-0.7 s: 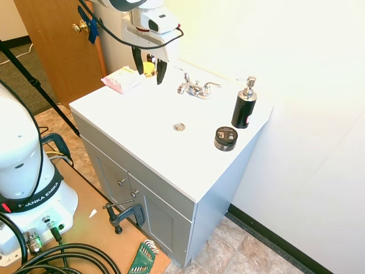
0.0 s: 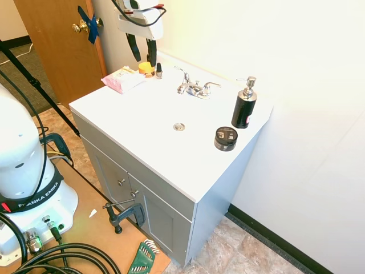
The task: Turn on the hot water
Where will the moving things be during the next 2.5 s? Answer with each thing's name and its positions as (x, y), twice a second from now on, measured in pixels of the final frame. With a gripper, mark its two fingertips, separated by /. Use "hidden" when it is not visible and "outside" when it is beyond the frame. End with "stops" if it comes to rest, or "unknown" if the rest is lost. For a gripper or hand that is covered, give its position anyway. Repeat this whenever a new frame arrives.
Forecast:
gripper: (154, 67)/(140, 61) (156, 59)/(146, 53) (171, 55)/(162, 49) (178, 58)/(169, 53) (181, 66)/(171, 60) (176, 75)/(167, 68)

